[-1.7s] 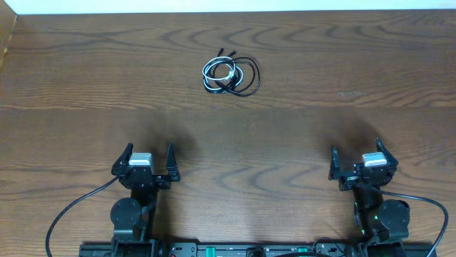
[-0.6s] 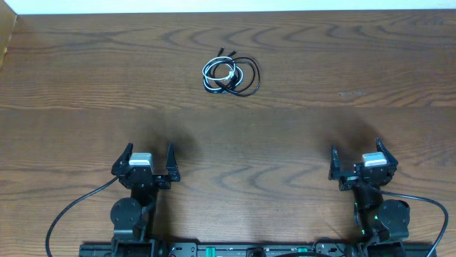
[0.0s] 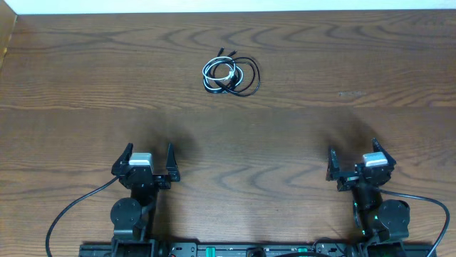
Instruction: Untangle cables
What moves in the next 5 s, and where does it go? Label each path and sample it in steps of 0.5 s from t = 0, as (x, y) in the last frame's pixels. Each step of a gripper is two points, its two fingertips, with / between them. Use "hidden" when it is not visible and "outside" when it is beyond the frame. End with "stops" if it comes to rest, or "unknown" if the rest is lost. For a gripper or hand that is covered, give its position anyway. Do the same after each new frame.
robot's left gripper: (133, 144)/(171, 145) (133, 144)/(171, 145) (133, 144)/(171, 145) (133, 144)/(171, 145) (134, 144)/(171, 145) (139, 142)/(178, 149) (144, 130)/(184, 140) (159, 119)/(194, 121) (167, 130)/(199, 126) (172, 132)/(199, 127) (185, 133)/(186, 132)
robot's right gripper: (329, 147)/(369, 141) (325, 148)/(364, 140) (318, 152)/(355, 140) (317, 155)/(354, 142) (317, 155)/(354, 142) (321, 160)/(360, 143) (325, 159)/(367, 136) (305, 138)/(335, 118) (289, 121)/(315, 119) (296, 106)/(304, 107) (300, 110)/(308, 111)

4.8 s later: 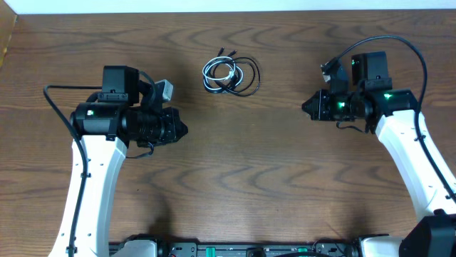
robot's left gripper: (185, 129)/(186, 129) (185, 135)/(187, 134) (181, 136)/(192, 133) (180, 136)/(192, 133) (180, 135)/(192, 132) (180, 133)/(192, 130) (180, 123)/(192, 119) (190, 135)/(202, 130) (196, 142)/(209, 138) (194, 142)/(207, 138) (188, 141)/(202, 137)
robot's right gripper: (302, 107)/(302, 107) (295, 95)/(314, 96) (288, 98)/(316, 99) (281, 108)/(309, 108) (265, 128)/(293, 127) (249, 146)/(278, 140) (263, 142)/(272, 140) (270, 140)/(280, 139) (267, 138)/(292, 136) (267, 135)/(298, 133) (260, 136)/(290, 136)

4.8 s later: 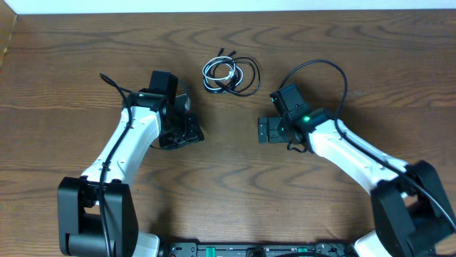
robot's left gripper: (189, 141)/(203, 137) (188, 141)/(202, 137) (194, 148)/(195, 148) (196, 134)/(197, 133) (183, 118)/(189, 116) (179, 116)/(183, 115) stops
robot's right gripper: (260, 131)/(292, 131) (270, 136)/(279, 136) (274, 137)/(274, 137) (272, 137)/(275, 137) (268, 134)/(284, 134) (253, 96)/(281, 98) (247, 71)/(277, 73) (245, 78)/(274, 80) (244, 68)/(274, 68) (236, 71)/(266, 70) (246, 100)/(275, 98)

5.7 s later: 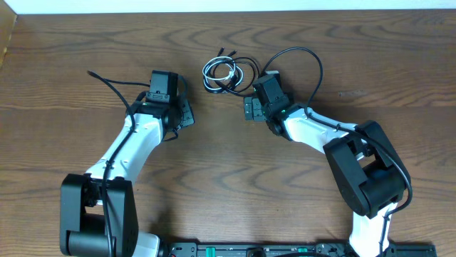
white cable: (222, 74) (222, 74) (222, 74) (222, 74) (222, 74) (223, 76) (228, 86) (231, 98) (230, 113) (229, 125) (229, 125)
black cable: (232, 74) (232, 74) (232, 74) (232, 74) (232, 74) (232, 78) (233, 94) (233, 111) (229, 127) (226, 139) (224, 141)
robot's right gripper: (249, 104)/(278, 101) (249, 104)/(278, 101) (248, 104)/(278, 101) (255, 80)/(266, 80) (247, 78)/(261, 79) (252, 81)/(252, 81) (259, 95)/(259, 95) (249, 144)/(249, 144) (245, 147)/(245, 147) (241, 156)/(243, 155) (221, 150)/(245, 139)

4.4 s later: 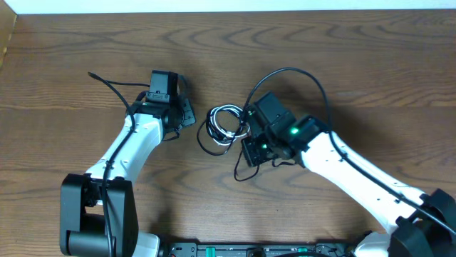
white cable: (229, 125) (229, 125) (229, 125) (229, 125) (229, 126) (229, 126) (229, 126) (235, 130) (234, 135) stops
black cable: (227, 139) (225, 141) (224, 142) (224, 144) (225, 145) (225, 145) (226, 145) (245, 153) stops
robot's left gripper: (181, 117)/(187, 115) (181, 118)/(187, 116) (181, 118)/(188, 116) (176, 118)/(184, 115) (189, 121)/(199, 117) (198, 125)/(207, 121) (202, 126)/(211, 122) (219, 144)/(220, 144) (210, 149)/(211, 149) (197, 143)/(198, 143) (210, 140)/(217, 140)
robot's right gripper: (245, 153)/(246, 153) (223, 154)/(243, 145) (215, 150)/(243, 142) (218, 151)/(245, 144) (226, 125)/(256, 121) (235, 117)/(265, 116) (236, 124)/(267, 125) (245, 138)/(277, 137) (250, 147)/(279, 141) (265, 142)/(296, 139) (252, 132)/(268, 129)

